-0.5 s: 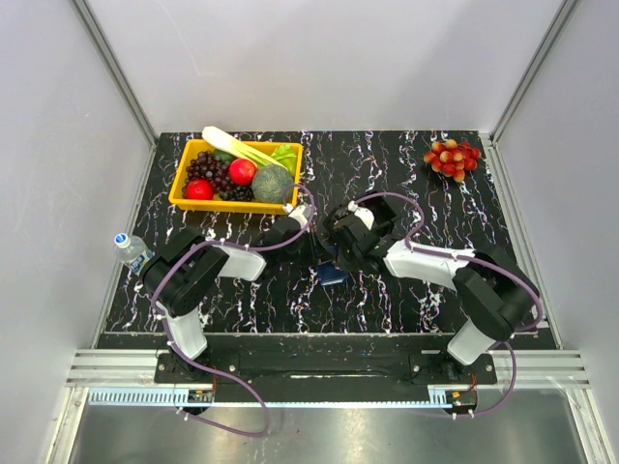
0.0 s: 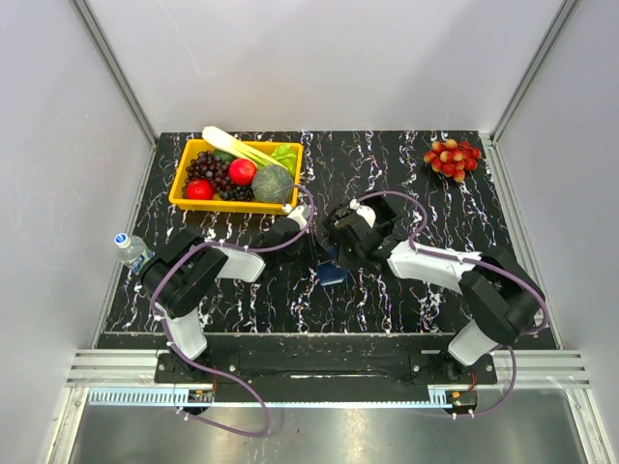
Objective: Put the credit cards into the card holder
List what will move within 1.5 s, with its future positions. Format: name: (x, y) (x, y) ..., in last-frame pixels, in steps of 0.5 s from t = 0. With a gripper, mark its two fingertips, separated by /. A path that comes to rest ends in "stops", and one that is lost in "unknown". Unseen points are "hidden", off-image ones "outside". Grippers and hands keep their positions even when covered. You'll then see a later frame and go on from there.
blue card holder: (332, 273) (331, 273) (316, 273) (303, 273)
left gripper: (316, 265)/(325, 254) (316, 265)/(325, 255) (312, 266)/(326, 258) (296, 265)/(313, 256)
right gripper: (335, 259)/(326, 245) (332, 260)/(323, 246) (336, 250)/(326, 230) (391, 243)/(397, 224)

